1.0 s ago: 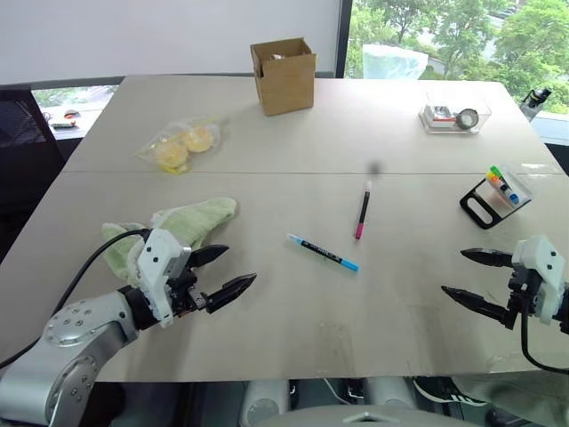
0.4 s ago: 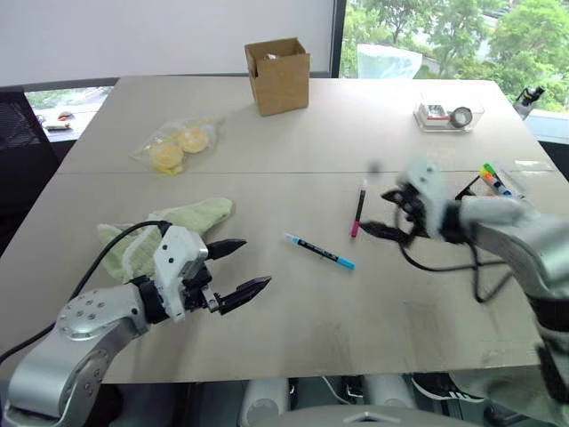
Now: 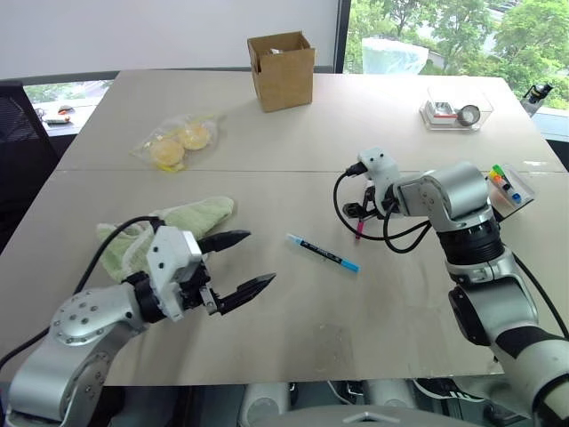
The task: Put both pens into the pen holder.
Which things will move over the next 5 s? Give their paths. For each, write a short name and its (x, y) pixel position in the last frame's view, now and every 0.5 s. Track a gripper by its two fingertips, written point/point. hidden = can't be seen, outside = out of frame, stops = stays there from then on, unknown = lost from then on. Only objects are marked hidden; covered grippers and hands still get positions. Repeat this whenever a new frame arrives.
black pen with pink end: (364, 210) (374, 208) (369, 199) (479, 123) (492, 126) hidden (492, 179) stops
black pen with blue ends: (323, 253) (314, 251) (317, 251) (318, 252) (313, 252) (313, 252) (316, 251) (315, 252) (346, 248) (360, 248) (363, 246)
left gripper: (251, 233)/(276, 274) (247, 218)/(275, 262) (244, 221)/(273, 261) (257, 199)/(288, 235) (269, 198)/(297, 235) (256, 215)/(282, 250) (241, 236)/(266, 272) (229, 241)/(259, 276) (230, 237)/(260, 271) (230, 238)/(260, 272) (238, 257)/(269, 293)
right gripper: (345, 212)/(375, 203) (366, 202)/(376, 200) (357, 184)/(363, 181) (473, 107)/(480, 102) (462, 121)/(475, 112) (403, 153)/(428, 131) (328, 217)/(352, 187) (294, 260)/(317, 238) (337, 253)/(348, 242) (331, 254)/(352, 238) (345, 246)/(350, 238)

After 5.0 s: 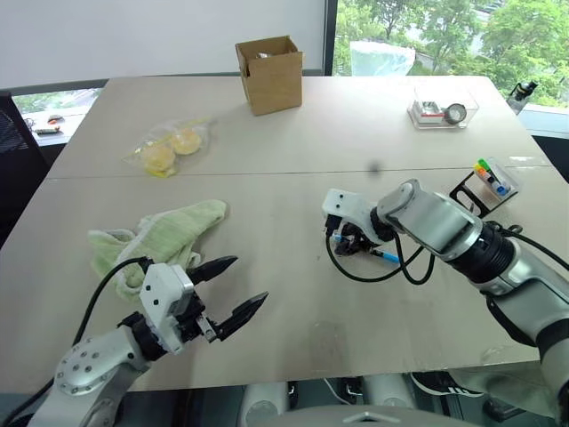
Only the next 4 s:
black pen with blue ends: (363, 246) (352, 181) (454, 122) (521, 100) (517, 128) (509, 125) (501, 142) (496, 169) (494, 180)
left gripper: (238, 257)/(269, 293) (234, 210)/(271, 246) (268, 148)/(305, 180) (284, 115)/(322, 141) (278, 125)/(316, 148) (279, 128)/(317, 152) (281, 134)/(318, 159) (284, 141)/(319, 167) (284, 149)/(318, 173)
right gripper: (345, 246)/(350, 238) (340, 162)/(346, 157) (451, 100)/(460, 96) (523, 77)/(534, 75) (517, 106)/(528, 104) (508, 103)/(520, 101) (498, 116)/(515, 111) (487, 128)/(532, 112) (479, 133)/(534, 114)

